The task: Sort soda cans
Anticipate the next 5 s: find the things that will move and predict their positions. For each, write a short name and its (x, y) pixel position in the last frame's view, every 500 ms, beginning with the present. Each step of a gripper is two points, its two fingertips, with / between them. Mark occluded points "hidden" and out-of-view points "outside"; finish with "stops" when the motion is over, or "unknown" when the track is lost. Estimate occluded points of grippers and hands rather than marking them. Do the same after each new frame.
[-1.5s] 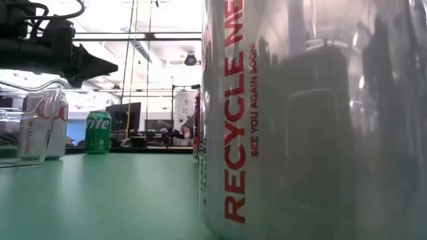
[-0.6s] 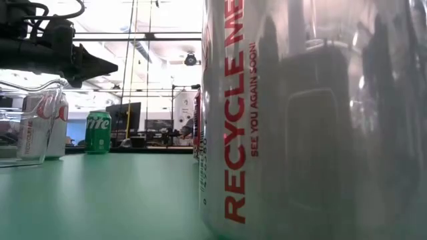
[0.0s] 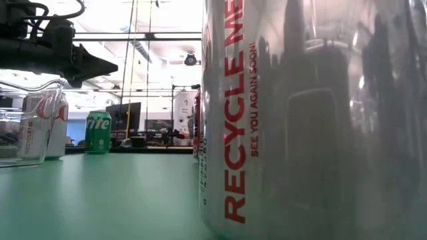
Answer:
silver Diet Coke can: (315, 113) (315, 113) (315, 113) (315, 113) (315, 113) (315, 113) (315, 113) (314, 113) (310, 113) (306, 114) (305, 115)
robot's left gripper: (118, 69)/(118, 68) (118, 69)/(118, 69) (118, 61)/(118, 60) (120, 62)/(120, 62) (123, 70)/(122, 69) (122, 74)/(122, 74) (121, 78)/(121, 77) (121, 87)/(121, 84) stops
robot's right gripper: (329, 61)/(329, 62) (329, 61)/(329, 61) (332, 32)/(332, 32) (309, 7)/(309, 7) (254, 39)/(256, 41) (220, 71)/(225, 74) (211, 87)/(219, 92) (212, 101)/(224, 106) (209, 112)/(220, 117) (209, 116)/(218, 120) (214, 108)/(222, 112)

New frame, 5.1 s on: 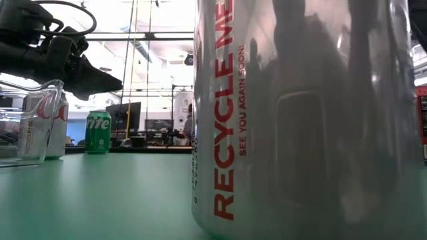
robot's left gripper: (122, 88)/(121, 85) (122, 88)/(121, 85) (122, 88)/(121, 85) (122, 88)/(121, 85) (122, 88)/(121, 85) (124, 78)/(123, 74) (124, 52)/(125, 48) (128, 47)/(133, 47) (117, 63)/(125, 64) (111, 81)/(118, 83) (96, 100)/(105, 104)
robot's right gripper: (215, 98)/(224, 103) (253, 61)/(264, 66) (298, 73)/(313, 73) (302, 104)/(319, 105) (302, 120)/(320, 121) (302, 119)/(321, 119) (304, 97)/(322, 98) (301, 76)/(318, 78) (294, 67)/(308, 70) (291, 64)/(303, 68) (289, 62)/(301, 67)

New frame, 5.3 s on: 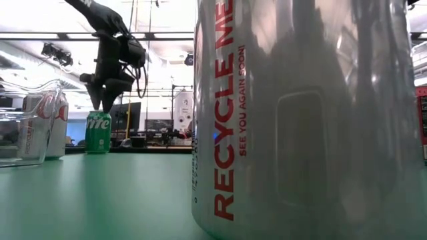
robot's left gripper: (96, 110)/(105, 113) (95, 111)/(104, 115) (100, 107)/(107, 111) (103, 108)/(114, 109) (100, 110)/(111, 112) (98, 113)/(108, 115) (99, 112)/(108, 115) (98, 112)/(108, 115) (97, 112)/(108, 116) (96, 115)/(107, 119) (94, 116)/(104, 118)
robot's right gripper: (289, 62)/(301, 67) (289, 64)/(301, 68) (291, 66)/(303, 70) (291, 66)/(302, 72) (292, 67)/(302, 73) (293, 69)/(303, 74) (293, 69)/(304, 75) (294, 70)/(304, 75) stops

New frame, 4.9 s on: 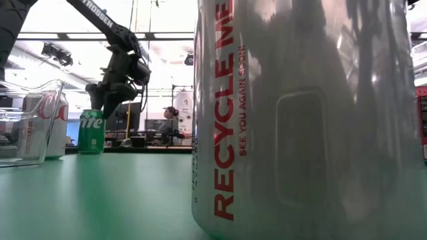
green Sprite can: (91, 132) (93, 132) (94, 132) (95, 131) (96, 131) (97, 131) (97, 131) (99, 132) (102, 132) stops
robot's left gripper: (94, 116)/(104, 118) (98, 116)/(107, 118) (117, 112)/(126, 112) (95, 100)/(107, 103) (92, 111)/(106, 110) (90, 108)/(102, 109) (93, 106)/(106, 106) (90, 114)/(102, 115) (95, 116)/(107, 118) (92, 115)/(103, 118) (96, 117)/(105, 119)

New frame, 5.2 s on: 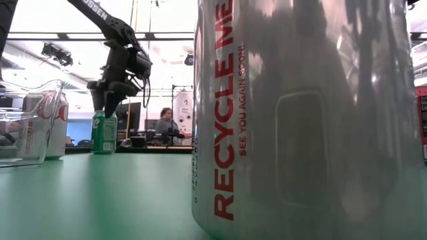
green Sprite can: (104, 132) (109, 130) (120, 125) (147, 108) hidden hidden hidden hidden hidden hidden hidden
robot's left gripper: (97, 120)/(106, 123) (101, 124)/(111, 127) (105, 120)/(114, 123) (137, 96)/(146, 95) (189, 95)/(196, 91) (230, 100)/(236, 96) (245, 115)/(247, 117) (248, 116)/(251, 118) (247, 112)/(250, 112) (239, 112)/(239, 113) (221, 104)/(221, 107)
robot's right gripper: (298, 74)/(307, 79) (297, 72)/(305, 78) (297, 73)/(305, 78) (295, 71)/(303, 76) (289, 42)/(296, 53) stops

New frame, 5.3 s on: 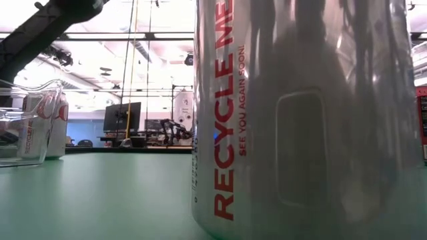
robot's left gripper: (223, 79)/(224, 79) (243, 28)/(243, 28) (256, 9)/(256, 9) (252, 12)/(252, 12) (249, 13)/(249, 13) stops
robot's right gripper: (292, 43)/(297, 53) (281, 49)/(283, 58) (276, 58)/(280, 70) (260, 82)/(271, 92) (244, 106)/(260, 112) (237, 114)/(251, 119) (242, 75)/(254, 83) (297, 64)/(311, 68) (316, 98)/(334, 102) (313, 116)/(331, 119) (307, 121)/(326, 124)

